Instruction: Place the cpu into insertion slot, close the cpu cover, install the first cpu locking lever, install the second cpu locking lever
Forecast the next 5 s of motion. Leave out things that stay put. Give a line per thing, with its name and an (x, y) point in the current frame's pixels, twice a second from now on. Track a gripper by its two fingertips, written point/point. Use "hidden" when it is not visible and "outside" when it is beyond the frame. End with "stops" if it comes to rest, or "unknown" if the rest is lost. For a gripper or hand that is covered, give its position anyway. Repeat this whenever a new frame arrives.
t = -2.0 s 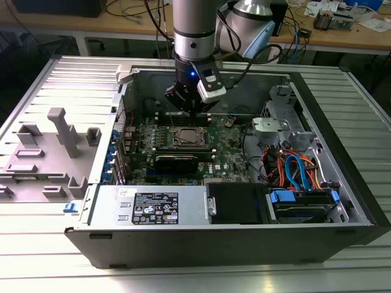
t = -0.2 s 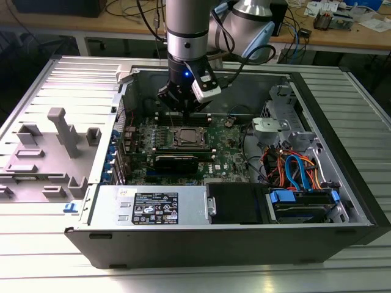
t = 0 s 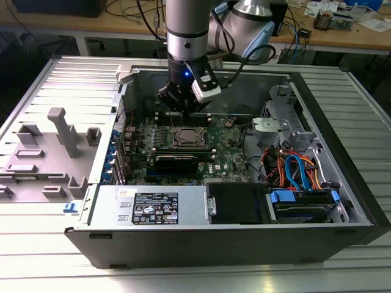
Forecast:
gripper: (186, 122)/(186, 122) (185, 122)/(184, 122) (180, 122)/(179, 122) (173, 122)/(173, 122) (166, 122)/(165, 122) (164, 121)/(164, 121) (164, 120)/(164, 120) (164, 120)/(164, 120) (161, 120)/(161, 120) stops

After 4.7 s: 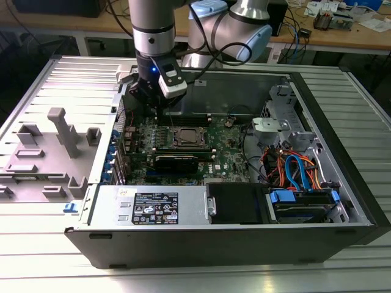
metal cpu locking lever: (172, 121) (172, 121) (172, 121) (172, 121) (172, 121) (172, 121) (173, 121) (176, 121) (180, 121) (183, 121) (185, 121)
gripper: (161, 118)/(161, 118) (161, 118)/(161, 118) (161, 117)/(161, 117) (161, 117)/(161, 117) (161, 115)/(161, 115) (161, 114)/(161, 114) (163, 113)/(163, 113) (169, 112)/(169, 112) (173, 112)/(172, 112) (176, 113)/(176, 113) (178, 113)/(178, 113)

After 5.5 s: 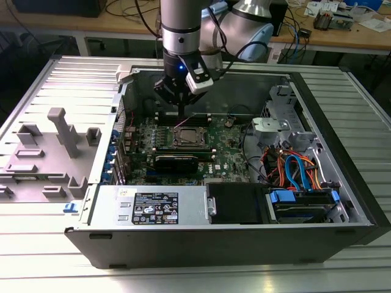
gripper: (181, 115)/(181, 115) (182, 117)/(182, 117) (182, 118)/(182, 118) (183, 118)/(183, 118) (185, 119)/(185, 119) (186, 119)/(186, 119) (188, 120)/(188, 120) (191, 120)/(191, 120) (192, 122)/(192, 122) stops

